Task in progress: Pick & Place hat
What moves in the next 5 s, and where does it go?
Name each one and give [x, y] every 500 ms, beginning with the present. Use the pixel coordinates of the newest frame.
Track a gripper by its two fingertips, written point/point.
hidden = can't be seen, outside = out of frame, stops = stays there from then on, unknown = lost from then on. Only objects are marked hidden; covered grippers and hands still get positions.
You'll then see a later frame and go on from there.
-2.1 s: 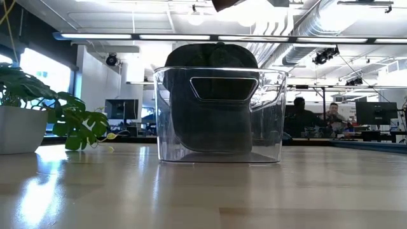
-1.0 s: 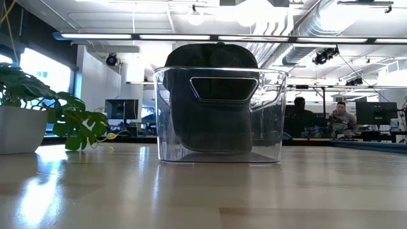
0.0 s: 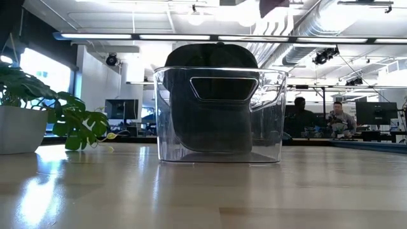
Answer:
maroon cap: [273, 0] [273, 0] hidden hidden [293, 1] [280, 3] hidden hidden hidden hidden hidden
robot's left gripper: outside outside outside outside outside outside outside outside outside [162, 17]/[163, 14] [171, 52]/[172, 51]
robot's right gripper: outside outside outside outside outside outside outside outside outside [210, 37]/[210, 37] [209, 77]/[209, 77]

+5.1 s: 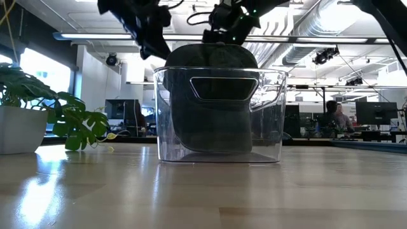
robot's left gripper: [172, 58]/[173, 57] [178, 73]/[179, 72] [184, 56]/[185, 55] [204, 79]/[204, 79] [202, 83]/[202, 83] [196, 80]/[196, 80] [168, 95]/[168, 95] [184, 71]/[184, 71] [202, 68]/[198, 64] [196, 77]/[190, 73] [201, 75]/[197, 70]
robot's right gripper: [208, 80]/[208, 80] [210, 88]/[210, 88] [218, 59]/[220, 65] [228, 62]/[228, 63] [223, 51]/[223, 56] [210, 78]/[210, 81] [201, 87]/[201, 88] [207, 65]/[207, 66] [208, 66]/[208, 66] [209, 68]/[209, 68] [210, 70]/[210, 70]

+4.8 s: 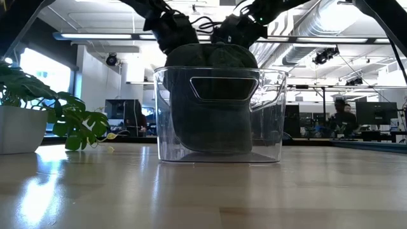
robot's left gripper: [195, 77]/[191, 73] [203, 88]/[202, 84] [200, 74]/[200, 74] [207, 78]/[207, 77] [201, 100]/[202, 99] [182, 85]/[184, 83] [180, 59]/[182, 55] [176, 44]/[177, 41] [164, 25]/[165, 21] outside outside
robot's right gripper: [210, 70]/[210, 70] [211, 70]/[211, 71] [212, 69]/[212, 70] [222, 49]/[225, 57] [230, 41]/[232, 47] [221, 77]/[223, 82] [213, 87]/[213, 87] [246, 30]/[246, 31] outside [322, 2]/[322, 2] [331, 25]/[331, 25]

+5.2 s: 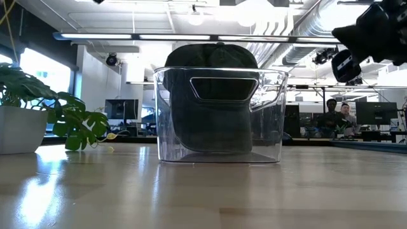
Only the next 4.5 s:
robot's left gripper: outside [115, 23]/[115, 18] [97, 38]/[95, 34] [102, 51]/[99, 47] [101, 65]/[98, 63] [103, 61]/[100, 60] stops
robot's right gripper: [333, 31]/[333, 31] [333, 43]/[332, 44] [333, 42]/[332, 43] [333, 43]/[332, 44] [333, 43]/[332, 44] [333, 43]/[332, 44] [333, 43]/[332, 44] [336, 40]/[335, 41] [328, 51]/[327, 51] [327, 53]/[327, 54]

